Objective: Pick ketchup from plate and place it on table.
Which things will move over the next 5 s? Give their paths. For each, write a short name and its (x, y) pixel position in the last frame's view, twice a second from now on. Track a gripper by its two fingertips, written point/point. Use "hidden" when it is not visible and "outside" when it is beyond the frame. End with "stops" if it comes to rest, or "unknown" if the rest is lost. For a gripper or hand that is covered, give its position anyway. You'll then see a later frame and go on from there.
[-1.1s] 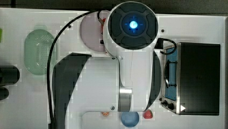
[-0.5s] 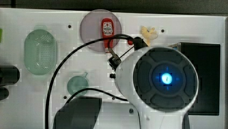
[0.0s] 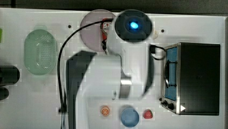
gripper: (124, 67)/(109, 51) (116, 59)/(101, 49) (115, 46)/(99, 42) (115, 42)/(101, 39) (114, 37)/(100, 36) (114, 36)/(103, 35) (114, 31)/(104, 30) (113, 35)/(102, 34) (118, 35)/(105, 33) (131, 48)/(117, 45) (132, 72)/(121, 68)

